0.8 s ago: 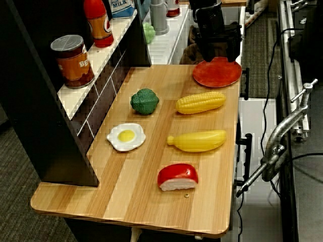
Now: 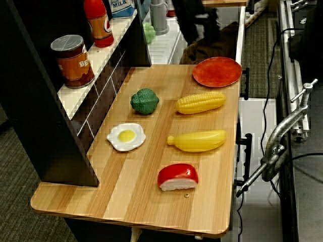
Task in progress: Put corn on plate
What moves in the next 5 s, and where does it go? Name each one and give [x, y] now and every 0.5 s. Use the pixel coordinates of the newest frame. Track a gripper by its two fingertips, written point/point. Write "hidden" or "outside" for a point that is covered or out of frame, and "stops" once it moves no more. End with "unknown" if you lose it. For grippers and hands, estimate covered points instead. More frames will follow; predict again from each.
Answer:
yellow corn cob: [201, 103] [201, 103] [201, 103] [201, 103] [201, 103] [198, 92] [194, 75] [190, 57] [198, 37] [223, 37] [247, 53]
black robot gripper: [191, 42]/[212, 41] [185, 62]/[206, 68] [182, 75]/[202, 86] [183, 79]/[201, 90] [185, 82]/[200, 95] [184, 77]/[198, 90] [183, 67]/[195, 78] [182, 57]/[193, 67] [193, 41]/[202, 51] [218, 41]/[228, 50] [242, 57]/[251, 66]

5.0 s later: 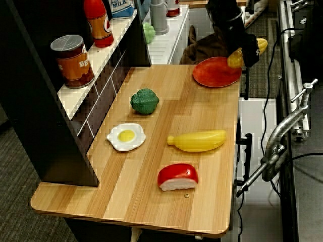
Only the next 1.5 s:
yellow corn cob: [247, 53] [232, 58] [217, 64] [217, 64]
black robot gripper: [242, 57]/[251, 66] [227, 57]/[236, 66] [211, 58]/[221, 66] [211, 58]/[221, 66]

